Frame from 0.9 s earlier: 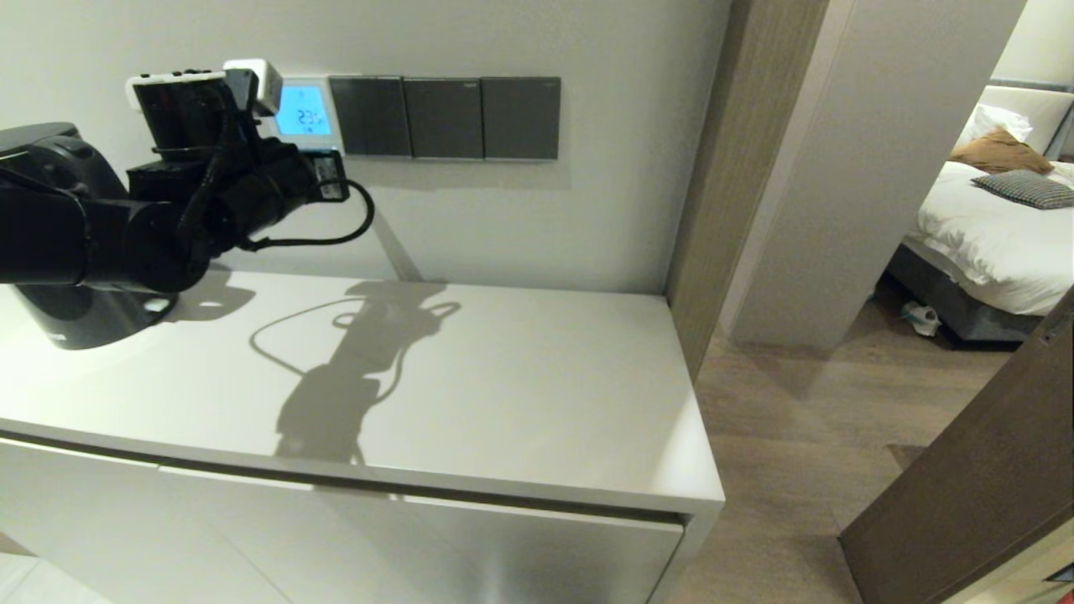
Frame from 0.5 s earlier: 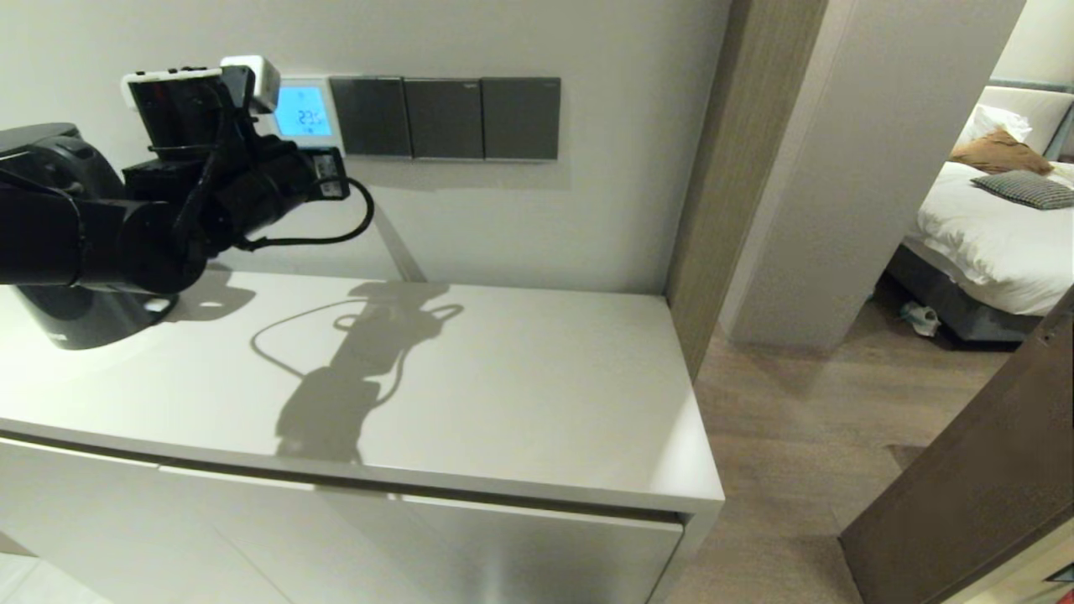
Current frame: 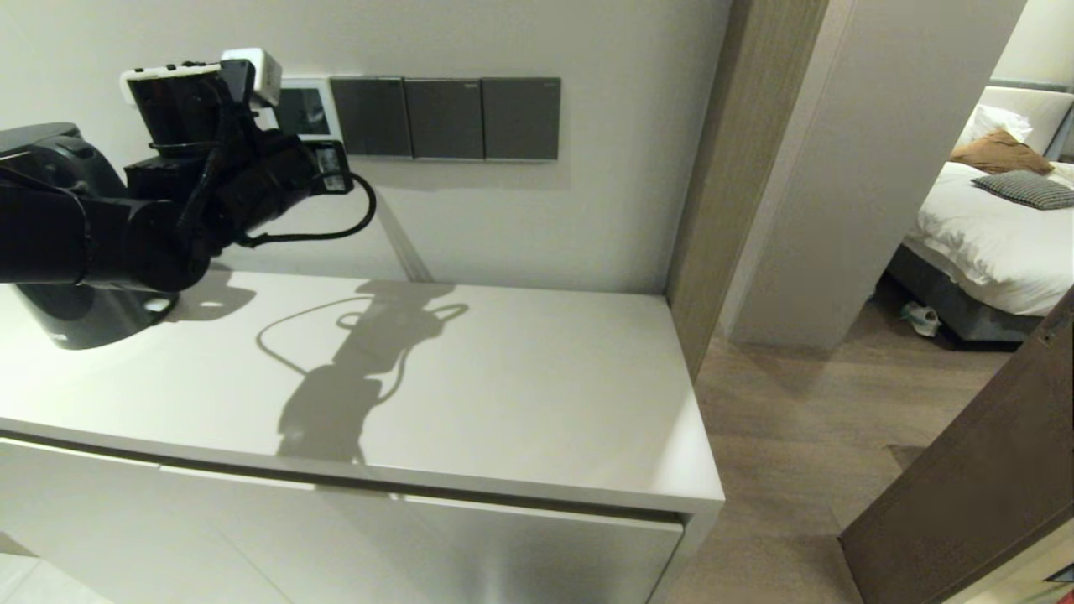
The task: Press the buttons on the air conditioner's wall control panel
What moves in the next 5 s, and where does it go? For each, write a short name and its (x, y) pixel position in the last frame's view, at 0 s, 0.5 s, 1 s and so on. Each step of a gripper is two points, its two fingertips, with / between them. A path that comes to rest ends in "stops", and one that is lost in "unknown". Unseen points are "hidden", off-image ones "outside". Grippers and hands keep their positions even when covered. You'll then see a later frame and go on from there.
robot's left gripper: (333, 148)/(335, 148) (333, 152)/(334, 152) (320, 150)/(322, 150) (315, 136)/(316, 136) (275, 101)/(277, 100) (195, 67)/(197, 67) outside outside outside outside outside

